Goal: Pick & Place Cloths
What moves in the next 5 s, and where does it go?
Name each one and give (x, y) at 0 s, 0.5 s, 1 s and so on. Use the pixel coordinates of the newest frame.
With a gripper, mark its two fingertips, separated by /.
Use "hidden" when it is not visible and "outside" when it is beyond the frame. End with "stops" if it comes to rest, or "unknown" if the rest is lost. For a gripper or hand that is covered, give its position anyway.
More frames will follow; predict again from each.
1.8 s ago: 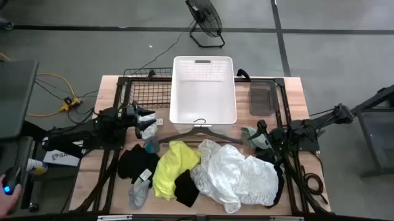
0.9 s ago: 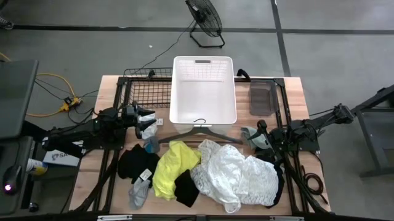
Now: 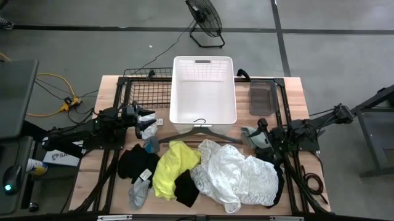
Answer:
robot's right gripper: (252, 150)/(247, 137) (251, 148)/(247, 135) (260, 142)/(252, 131) (260, 139)/(253, 128) (241, 142)/(237, 130) (236, 156)/(229, 145) (222, 160)/(219, 149) (220, 162)/(224, 155) (222, 171)/(230, 163) (224, 177)/(234, 169) (223, 174)/(234, 167)

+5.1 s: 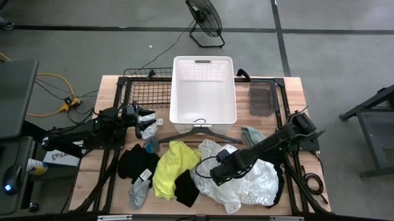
white lace garment: (235, 176) (235, 174) (235, 174) (226, 168) (214, 151) (217, 108) (224, 73) (216, 60) (203, 56) (191, 61) (200, 80)
robot's right gripper: (223, 174)/(234, 167) (226, 168)/(232, 163) (229, 167)/(229, 167) (223, 157)/(223, 157) (215, 136)/(215, 136) (228, 76)/(228, 76) (248, 19)/(248, 19) (236, 0)/(236, 0) (202, 3)/(202, 3) (196, 30)/(196, 30) (210, 57)/(210, 57)

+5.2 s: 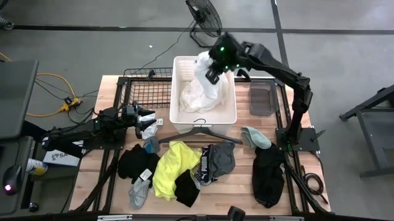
white lace garment: (204, 87) (204, 96) stops
robot's right gripper: (210, 69)/(210, 69) (209, 88)/(209, 88) (204, 95)/(204, 95) (204, 103)/(204, 103) (204, 104)/(205, 102) (201, 100)/(206, 93) (216, 92)/(222, 85) (238, 107)/(246, 102) (252, 125)/(261, 119) (258, 142)/(267, 136) (257, 142)/(266, 137)

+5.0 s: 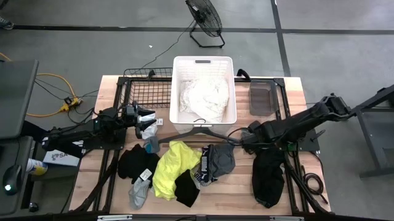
pale green sock: (255, 138) (255, 138) (255, 138) (254, 136) (253, 135) (251, 134) (248, 131) (245, 126) (240, 114) (242, 108) (236, 109)
robot's right gripper: (257, 142)/(266, 137) (257, 144)/(265, 138) (261, 142)/(266, 139) (263, 140)/(263, 140) (260, 132)/(260, 132) (256, 119)/(256, 119) (252, 118)/(252, 118) (251, 121)/(251, 121) (247, 107)/(247, 107) (251, 100)/(251, 100) (247, 95)/(247, 95)

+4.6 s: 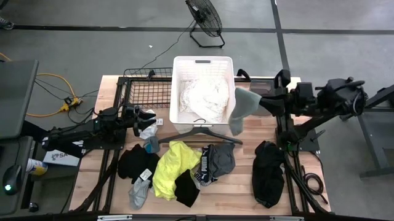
pale green sock: (243, 108) (234, 109) (225, 111) (217, 112) (217, 115) (217, 116) (213, 117) (205, 118) (203, 119) (204, 118) (194, 118)
robot's left gripper: (156, 116)/(156, 121) (154, 115)/(153, 121) (164, 108)/(163, 116) (187, 104)/(186, 113) (205, 107)/(201, 117) (207, 117)/(201, 126) (212, 114)/(206, 125) (213, 120)/(207, 130) (210, 127)/(208, 130) (207, 131)/(207, 131) (197, 127)/(197, 127)
robot's right gripper: (253, 99)/(253, 99) (243, 95)/(243, 95) (226, 92)/(226, 92) (226, 98)/(226, 98) (226, 102)/(226, 101) (226, 103)/(226, 103) (226, 105)/(226, 104) (212, 108)/(212, 108) (212, 107)/(212, 107) (210, 105)/(210, 104) (217, 103)/(215, 91)

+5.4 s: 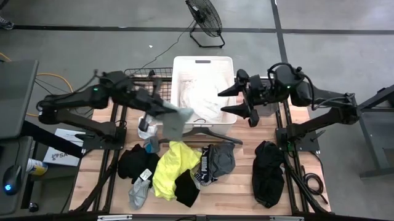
pale green sock: (175, 120) (159, 101) (142, 82) (146, 79) (155, 80) (169, 89) (174, 95) (176, 98) (180, 99) (183, 101) (186, 101)
robot's left gripper: (175, 110)/(175, 110) (147, 91)/(147, 91) (144, 76)/(144, 76) (147, 72)/(147, 72) (156, 73)/(156, 73) (169, 82)/(169, 82) (174, 86)/(174, 86) (176, 91)/(176, 91) (183, 93)/(183, 93) (182, 96)/(182, 96) (178, 93)/(175, 99)
robot's right gripper: (221, 108)/(218, 96) (220, 106)/(218, 95) (216, 107)/(215, 95) (215, 109)/(215, 98) (215, 109)/(215, 98) (201, 112)/(201, 99) (189, 109)/(191, 96) (185, 105)/(187, 93) (177, 106)/(180, 95) (178, 101)/(178, 97) (181, 99)/(181, 99)

